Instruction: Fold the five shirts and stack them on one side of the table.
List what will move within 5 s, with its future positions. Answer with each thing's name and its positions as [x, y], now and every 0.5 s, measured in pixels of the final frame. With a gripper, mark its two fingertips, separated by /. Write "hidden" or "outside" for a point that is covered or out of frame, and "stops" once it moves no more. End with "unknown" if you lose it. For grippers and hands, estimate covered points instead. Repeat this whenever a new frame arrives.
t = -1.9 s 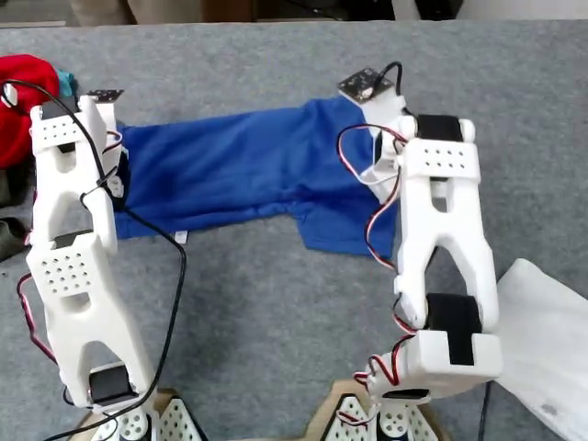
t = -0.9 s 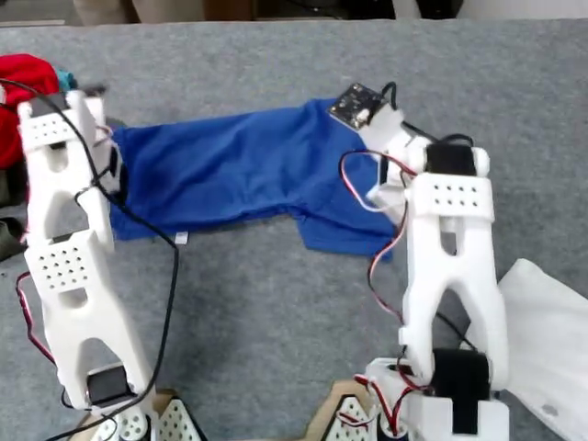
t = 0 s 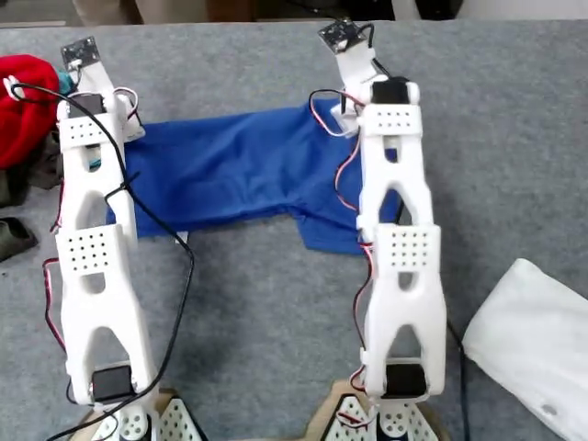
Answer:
left gripper: [122, 147]/[134, 143] [122, 150]/[133, 146] [130, 156]/[141, 152] [138, 163]/[149, 159] [145, 165]/[155, 161] stops
right gripper: [357, 139]/[367, 135] [364, 151]/[373, 146] [348, 151]/[358, 146] [333, 151]/[343, 147] [322, 160]/[333, 156] [322, 173]/[332, 170] [322, 178]/[332, 174] [322, 183]/[332, 179] [324, 198]/[334, 195] [319, 222]/[329, 217] [318, 204]/[328, 199]

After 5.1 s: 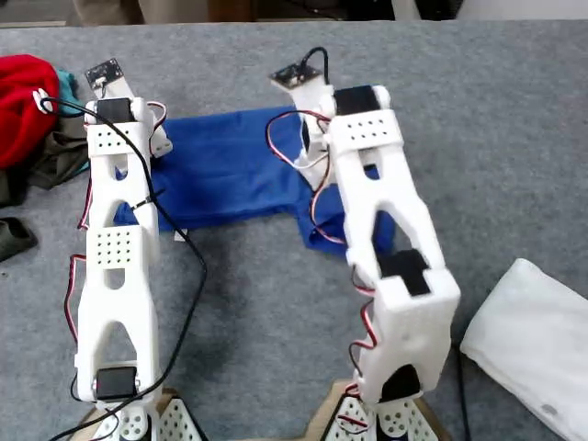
left gripper: [147, 163]/[157, 159] [147, 163]/[157, 159] [147, 163]/[157, 159] [142, 153]/[152, 148] [137, 155]/[147, 150] [119, 161]/[130, 156] [117, 147]/[128, 142] [95, 125]/[110, 119] [102, 168]/[116, 163] [121, 230]/[131, 226] [123, 229]/[133, 225]
right gripper: [320, 195]/[330, 190] [329, 220]/[339, 215] [321, 241]/[331, 235] [355, 185]/[365, 179] [375, 158]/[385, 153] [388, 155]/[398, 150] [390, 144]/[400, 139] [380, 144]/[390, 137] [370, 199]/[381, 189] [356, 272]/[374, 254] [345, 262]/[373, 232]

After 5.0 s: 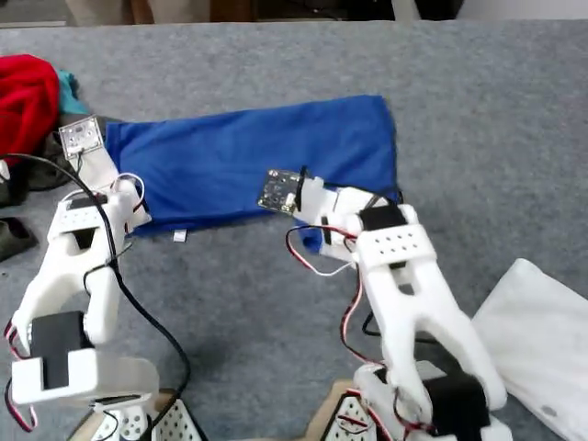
blue t-shirt: [261, 170] [261, 170] [261, 170] [261, 170] [258, 167] [250, 160] stops
left gripper: [123, 229]/[133, 225] [123, 227]/[133, 223] [124, 227]/[134, 223] [126, 228]/[136, 224] [127, 227]/[137, 223] [127, 227]/[137, 223] [127, 227]/[137, 223] [127, 227]/[137, 223] [127, 227]/[137, 223] [127, 227]/[137, 223] [88, 209]/[101, 204]
right gripper: [345, 262]/[373, 232] [345, 279]/[362, 242] [343, 270]/[353, 237] [349, 253]/[352, 239] [352, 232]/[354, 222] [350, 179]/[353, 170] [344, 162]/[346, 152] [338, 144]/[339, 133] [334, 149]/[342, 138] [331, 160]/[346, 149] [379, 152]/[393, 150]

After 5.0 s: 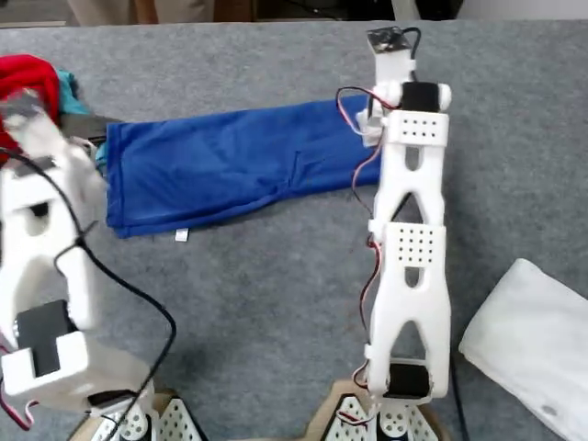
blue t-shirt: [248, 159] [248, 159] [248, 159] [248, 159] [248, 159] [255, 158] [262, 157] [288, 153] [311, 146] [320, 143] [323, 147]
left gripper: [88, 209]/[101, 204] [95, 165]/[113, 152] [102, 171]/[117, 160] [109, 176]/[122, 168] [116, 181]/[126, 176] [138, 169]/[148, 165] [160, 157]/[170, 153] [224, 143]/[234, 141] [300, 140]/[310, 139] [342, 149]/[354, 149] [349, 152]/[367, 152]
right gripper: [379, 152]/[393, 150] [381, 152]/[396, 149] [381, 153]/[396, 149] [381, 153]/[396, 149] [381, 153]/[396, 150] [399, 149]/[413, 146] [416, 145]/[430, 143] [469, 148]/[484, 149] [500, 152]/[514, 154] stops

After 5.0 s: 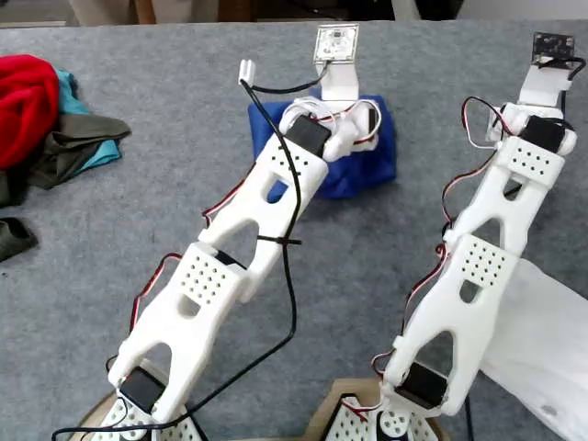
blue t-shirt: [323, 147] [324, 148] [324, 148] [324, 147] [325, 146] [327, 146] [328, 145] [330, 144] [330, 144] [332, 143] [335, 143]
left gripper: [349, 152]/[367, 152] [263, 126]/[278, 120] [233, 137]/[247, 130] stops
right gripper: [500, 152]/[514, 154] [468, 149]/[482, 150] [358, 143]/[374, 135] [348, 162]/[369, 149] [345, 153]/[367, 138] [344, 137]/[366, 120] [347, 127]/[369, 109] [381, 118]/[408, 99] [366, 123]/[391, 105] [379, 130]/[403, 113] [373, 128]/[397, 110]

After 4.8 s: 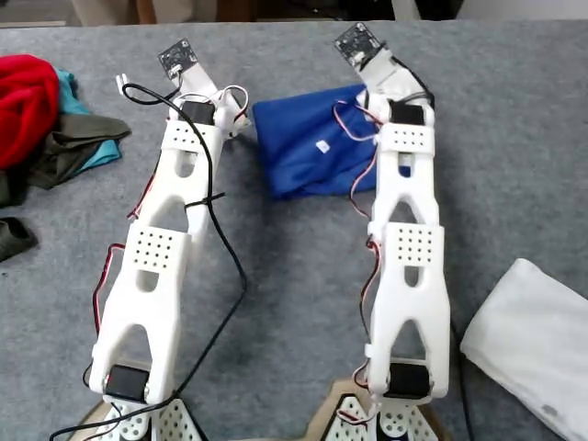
blue t-shirt: [335, 142] [334, 143] [334, 143] [334, 143] [334, 143] [334, 144] [333, 148] [332, 154] [334, 159] stops
right gripper: [386, 127]/[410, 109] [355, 130]/[378, 111] [357, 134]/[377, 117] [359, 139]/[376, 122] [367, 144]/[381, 130] [373, 147]/[386, 133] [370, 156]/[382, 142] [374, 164]/[387, 151] [382, 171]/[395, 158] [388, 164]/[401, 151] [386, 168]/[399, 155]

